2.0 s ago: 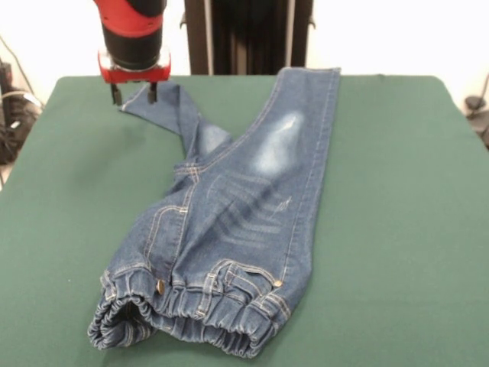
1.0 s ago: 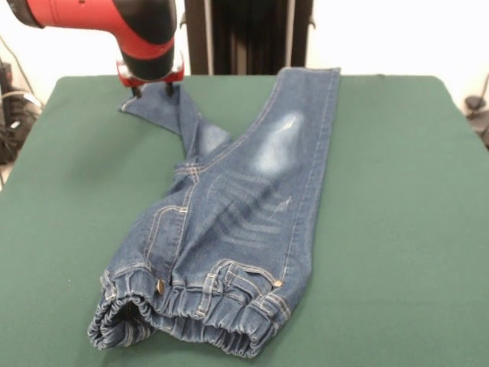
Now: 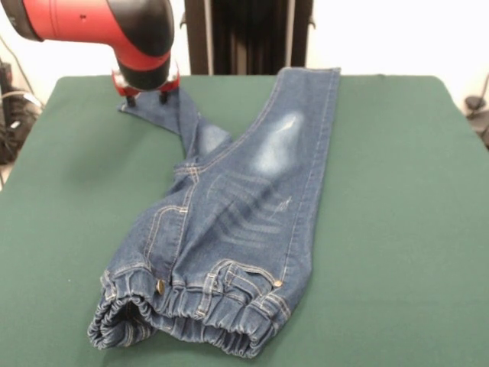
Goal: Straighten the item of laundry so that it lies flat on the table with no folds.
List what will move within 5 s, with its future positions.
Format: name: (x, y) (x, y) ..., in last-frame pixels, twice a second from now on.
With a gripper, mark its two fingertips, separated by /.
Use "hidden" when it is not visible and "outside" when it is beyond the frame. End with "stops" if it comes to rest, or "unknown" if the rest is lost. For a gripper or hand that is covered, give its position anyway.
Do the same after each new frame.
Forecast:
gripper: (160, 100)/(137, 103) (160, 101)/(137, 104) (159, 101)/(137, 104) (147, 103)/(146, 103) (146, 103)/(146, 103) (147, 103)/(147, 103) (147, 103)/(147, 103) (149, 102)/(149, 102) (179, 95)/(179, 95) (221, 89)/(221, 89) (270, 71)/(270, 71)

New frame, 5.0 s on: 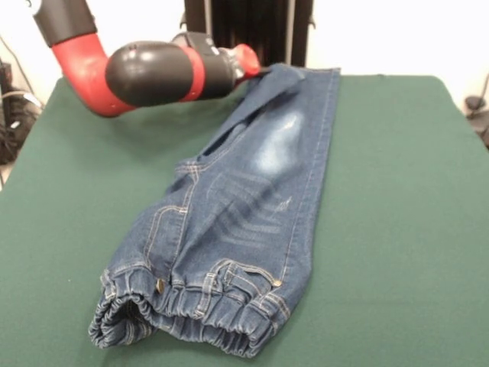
blue denim jeans: (231, 211) (231, 205) (231, 201) (231, 199) (230, 197) (229, 195) (228, 194) (226, 193) stops
gripper: (266, 73)/(266, 73) (286, 54)/(286, 54) (297, 46)/(297, 46) (300, 36)/(300, 36) (302, 22)/(302, 22) (302, 6)/(302, 6) outside (278, 2)/(278, 2) (266, 1)/(266, 1) outside outside

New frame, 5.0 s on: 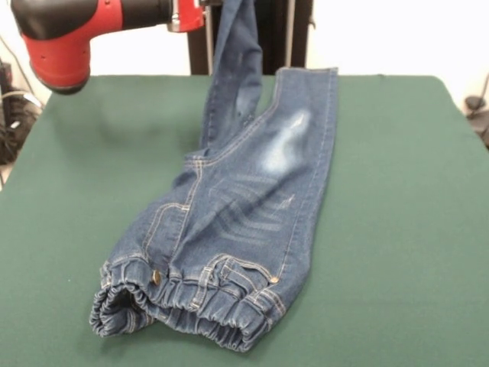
blue denim jeans: (224, 191) (223, 191) (222, 191) (221, 191) (221, 190) (220, 190) (219, 190) (217, 191) (218, 195) (222, 203) (221, 203)

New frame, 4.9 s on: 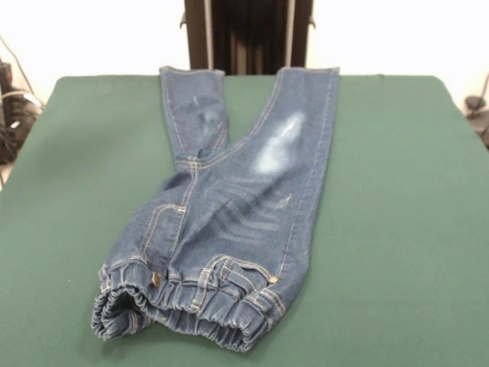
gripper: outside outside outside (118, 9)/(118, 9) (108, 81)/(108, 81) (96, 77)/(96, 77) (81, 80)/(81, 80) (117, 92)/(117, 92) (188, 112)/(188, 112) (256, 143)/(256, 143) (283, 133)/(283, 133)

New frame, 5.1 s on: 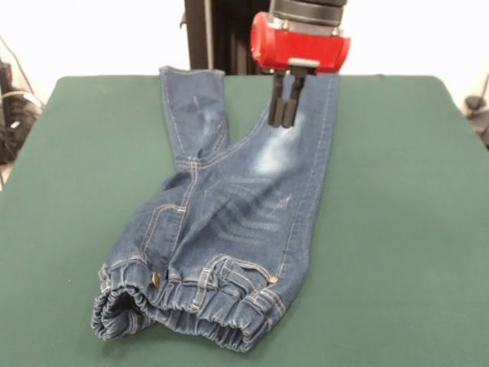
gripper: (282, 128)/(282, 128) (307, 137)/(307, 137) (325, 170)/(325, 170) (298, 189)/(267, 189) (292, 197)/(260, 198) (319, 196)/(286, 198) (318, 190)/(286, 191) (307, 183)/(280, 183) (325, 192)/(298, 193) (362, 197)/(331, 201) (340, 190)/(310, 192)

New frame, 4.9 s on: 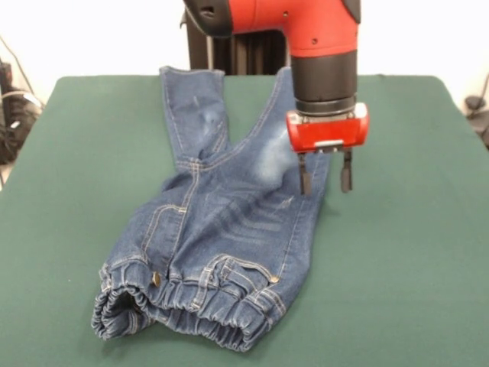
gripper: (342, 191)/(312, 193) (333, 186)/(305, 188) (342, 197)/(314, 199) (341, 198)/(313, 199) (340, 201)/(312, 200) (339, 201)/(311, 200) (320, 201)/(314, 200) (317, 200)/(317, 200) (317, 200)/(317, 200) (323, 196)/(323, 196) (329, 181)/(329, 181)

